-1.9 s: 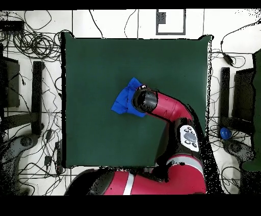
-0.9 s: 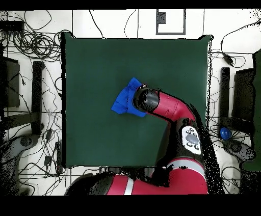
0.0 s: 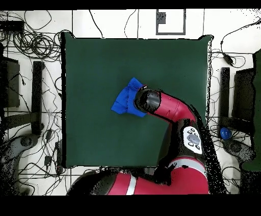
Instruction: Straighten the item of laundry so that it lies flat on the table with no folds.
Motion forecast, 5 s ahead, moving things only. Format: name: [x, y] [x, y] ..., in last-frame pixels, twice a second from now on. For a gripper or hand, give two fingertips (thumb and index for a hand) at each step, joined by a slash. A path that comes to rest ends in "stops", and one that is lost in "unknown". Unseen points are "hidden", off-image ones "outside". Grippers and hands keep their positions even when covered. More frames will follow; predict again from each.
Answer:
blue printed t-shirt: [134, 100] [134, 100] [134, 100] [134, 100] [134, 100] [135, 100] [135, 100] [135, 100] [137, 104] [139, 108] [141, 111]
gripper: [147, 91]/[152, 97] [146, 96]/[151, 102] [147, 98]/[152, 104] [148, 99]/[153, 105] [148, 99]/[153, 104] [150, 100]/[150, 100] [151, 100]/[151, 100] [150, 101]/[150, 101] [150, 108]/[150, 108] [152, 115]/[152, 116] [153, 118]/[153, 118]

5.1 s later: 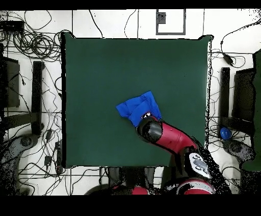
blue printed t-shirt: [141, 112] [138, 111] [138, 110] [139, 112] [134, 116] [130, 119] [132, 123] [132, 124] [133, 121] [136, 118] [138, 117]
blue ball: [226, 133] [226, 133] [226, 133] [226, 133] [226, 133] [226, 133] [226, 133] [225, 133] [218, 126] [225, 70] hidden
human hand: outside outside outside [226, 33]/[218, 35] [238, 82]/[233, 85] [219, 111]/[215, 115] [224, 125]/[224, 129] [223, 125]/[224, 131] [223, 122]/[222, 128] [232, 67]/[228, 72] outside
gripper: [152, 119]/[153, 119] [149, 117]/[149, 117] [148, 115]/[148, 115] [146, 116]/[146, 116] [139, 121]/[139, 121] [137, 126]/[137, 126] [139, 129]/[139, 129] [139, 128]/[139, 128] [140, 126]/[140, 126] [143, 123]/[143, 123] [146, 123]/[146, 123]

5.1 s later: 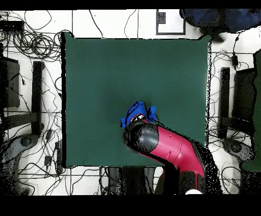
gripper: [146, 123]/[146, 123] [147, 121]/[147, 121] [146, 120]/[146, 120] [146, 118]/[150, 124] [144, 117]/[150, 125] [145, 117]/[150, 124] [151, 112]/[156, 119] [152, 112]/[157, 118] [149, 106]/[154, 111] stops

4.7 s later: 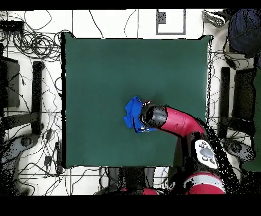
gripper: [150, 106]/[156, 112] [147, 104]/[153, 110] [146, 105]/[151, 111] [145, 106]/[150, 111] [144, 106]/[149, 111] [146, 108]/[146, 108] [146, 108]/[146, 108] [143, 109]/[143, 109] [142, 109]/[142, 109] [143, 109]/[143, 109] [140, 107]/[140, 107]

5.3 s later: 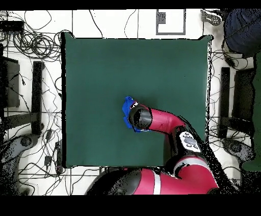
blue printed t-shirt: [141, 117] [141, 117] [141, 117] [141, 117] [141, 118] [140, 119] [138, 122] [138, 124] [137, 126] [137, 128] [137, 129]
gripper: [138, 105]/[144, 110] [138, 105]/[144, 110] [138, 105]/[144, 110] [138, 105]/[143, 110] [134, 104]/[139, 109] [129, 107]/[135, 112] [122, 112]/[128, 117] [120, 116]/[125, 121] [116, 117]/[121, 121] [111, 120]/[116, 124] [111, 121]/[117, 125]

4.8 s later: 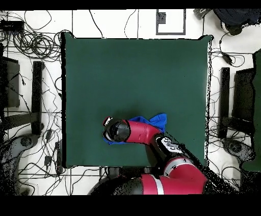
gripper: [110, 121]/[116, 126] [114, 118]/[120, 123] [115, 117]/[121, 122] [116, 119]/[122, 123] [122, 117]/[128, 122] [130, 117]/[135, 122] [133, 116]/[139, 122] [133, 116]/[139, 122] [133, 116]/[138, 121] [133, 116]/[138, 121] [135, 119]/[137, 121]

